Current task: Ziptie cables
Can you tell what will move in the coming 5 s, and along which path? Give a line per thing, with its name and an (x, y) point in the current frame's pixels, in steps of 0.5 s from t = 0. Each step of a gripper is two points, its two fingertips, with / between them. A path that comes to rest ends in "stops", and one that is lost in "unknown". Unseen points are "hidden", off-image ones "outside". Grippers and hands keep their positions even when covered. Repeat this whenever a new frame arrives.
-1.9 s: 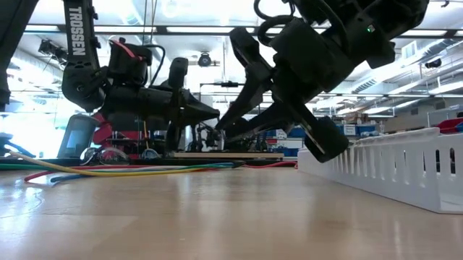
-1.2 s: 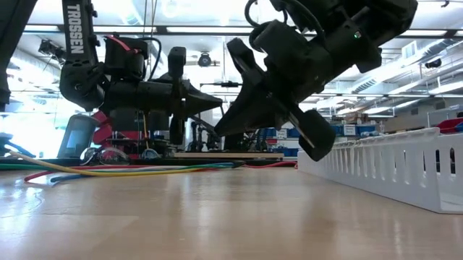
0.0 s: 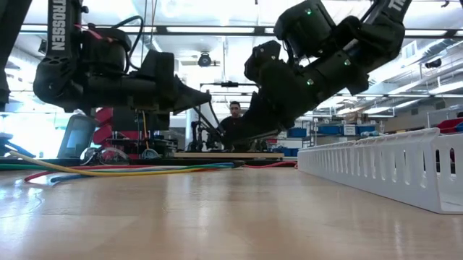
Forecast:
black zip tie: (213, 120) (217, 121) (221, 114) (223, 110) (223, 112) (224, 117) (224, 122) (219, 125) (213, 127) (202, 129) (200, 129)
robot's left gripper: (211, 98)/(211, 98) (209, 98)/(209, 98) (218, 92)/(218, 92) (218, 94)/(218, 94) (218, 99)/(218, 99) (222, 109)/(222, 109) (225, 112)/(225, 112) (226, 112)/(226, 112) (212, 115)/(212, 115) (203, 115)/(203, 115) (202, 116)/(202, 116)
robot's right gripper: (219, 136)/(219, 136) (228, 127)/(228, 127) (232, 114)/(232, 114) (231, 110)/(231, 110) (232, 111)/(232, 111) (230, 108)/(230, 108) (230, 111)/(230, 111) (230, 104)/(230, 106) (236, 112)/(236, 124) (240, 135)/(241, 141) (254, 170)/(254, 170)

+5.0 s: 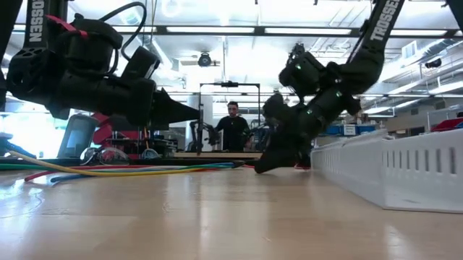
black zip tie: (200, 129) (188, 128) (182, 124) (193, 111) (196, 105) (199, 102) (201, 99) (201, 99) (198, 95) (194, 90) (193, 89)
white slotted cable duct: (398, 168) (389, 169) stops
robot's left gripper: (202, 116)/(202, 116) (190, 113)/(190, 113) (185, 108)/(185, 108) (196, 96)/(196, 96) (198, 91)/(198, 91) (199, 88)/(199, 88) (202, 85)/(202, 85) (202, 84)/(202, 84) (200, 79)/(200, 79) stops
robot's right gripper: (254, 170)/(254, 170) (248, 136)/(248, 136) (246, 122)/(246, 122) (232, 122)/(232, 122) (228, 155)/(227, 153) (228, 157)/(224, 152) (225, 152)/(223, 149) (203, 130)/(204, 128) (204, 131)/(205, 129) (217, 151)/(214, 150) (232, 165)/(227, 163)

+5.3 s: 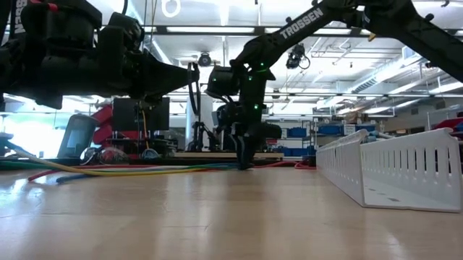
black zip tie: (194, 89) (194, 89) (187, 86) (181, 82) (171, 78) (156, 73) (151, 70) (152, 69) (152, 67) (155, 74) (158, 88)
taped bundle of multicolored cables: (132, 169) (190, 167) (183, 168) (176, 170) (172, 170) (172, 170) (168, 170) (161, 170) (153, 170) stops
robot's left gripper: (199, 76)/(199, 76) (199, 76)/(199, 76) (198, 76)/(198, 76) (188, 71)/(188, 71) (173, 68)/(173, 68) (156, 64)/(156, 64) (153, 63)/(153, 63) (154, 62)/(154, 62) (156, 58)/(156, 58) (156, 60)/(156, 60) (159, 82)/(159, 82)
robot's right gripper: (243, 168)/(240, 167) (294, 154)/(294, 154) (255, 137)/(255, 137) (222, 136)/(221, 136) (237, 147)/(226, 145) (230, 166)/(216, 162) (233, 166)/(220, 163) (245, 182)/(237, 181) (229, 182)/(228, 181) (222, 168)/(222, 168) (242, 174)/(242, 174)

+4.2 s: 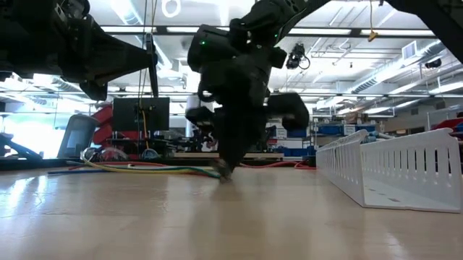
black zip tie: (153, 66) (156, 80) (160, 93) (164, 106) (170, 118) (175, 130) (176, 139) (178, 148) (178, 153) stops
taped bundle of multicolored cables: (150, 170) (153, 169) (156, 169) (156, 166) (151, 159) (146, 153) (144, 158) (142, 163) (140, 167) (139, 168) (137, 169)
robot's left gripper: (156, 58)/(156, 58) (156, 71)/(156, 71) (161, 90)/(161, 90) (161, 90)/(161, 90) (171, 85)/(171, 85) (175, 118)/(175, 118) (175, 121)/(175, 121) (171, 134)/(171, 134) (173, 141)/(173, 141) (175, 143)/(175, 143) (176, 150)/(176, 150)
robot's right gripper: (219, 168)/(219, 168) (222, 168)/(222, 168) (250, 173)/(250, 173) (212, 148)/(212, 148) (184, 119)/(184, 119) (176, 113)/(176, 113) (174, 110)/(173, 112) (208, 133)/(204, 134) (174, 111)/(166, 108) (163, 163)/(153, 154) (164, 186)/(159, 181)

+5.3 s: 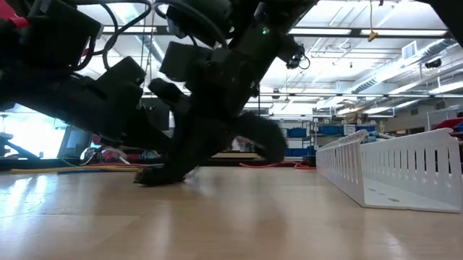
black zip tie: (178, 153) (180, 154) (181, 155) (184, 155) (187, 154) (193, 149) (194, 148) stops
robot's left gripper: (176, 148)/(176, 148) (173, 146)/(173, 146) (171, 138)/(171, 138) (175, 138)/(175, 138) (177, 141)/(177, 141) (184, 132)/(184, 132) (185, 132)/(185, 132) (189, 129)/(189, 129) stops
robot's right gripper: (170, 183)/(170, 182) (173, 159)/(173, 159) (184, 163)/(184, 163) (190, 166)/(176, 159) (230, 152)/(217, 146) (247, 133)/(246, 134) (210, 104)/(210, 105) (193, 104)/(193, 108) (195, 100)/(193, 106) (187, 100)/(186, 105) (187, 100)/(186, 106)

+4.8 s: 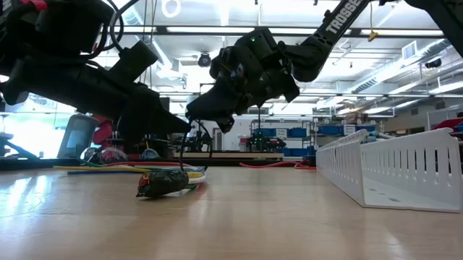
black zip tie: (196, 147) (198, 144) (199, 142) (201, 140) (203, 140) (203, 140) (203, 139) (204, 140) (204, 146) stops
taped bundle of multicolored cables: (144, 175) (147, 174) (151, 173) stops
robot's left gripper: (190, 129)/(190, 129) (191, 127)/(191, 127) (192, 125)/(192, 125) (195, 121)/(195, 121) (200, 118)/(200, 118) (199, 121)/(199, 121) (198, 120)/(201, 120) (196, 112)/(201, 111) (190, 114)/(195, 109) (197, 109)/(201, 104) (199, 109)/(201, 107)
robot's right gripper: (186, 101)/(185, 106) (187, 99)/(186, 106) (188, 104)/(187, 110) (189, 99)/(187, 105) (191, 99)/(190, 105) (190, 99)/(190, 99) (191, 101)/(191, 101) (193, 104)/(193, 104) (192, 110)/(192, 110) stops

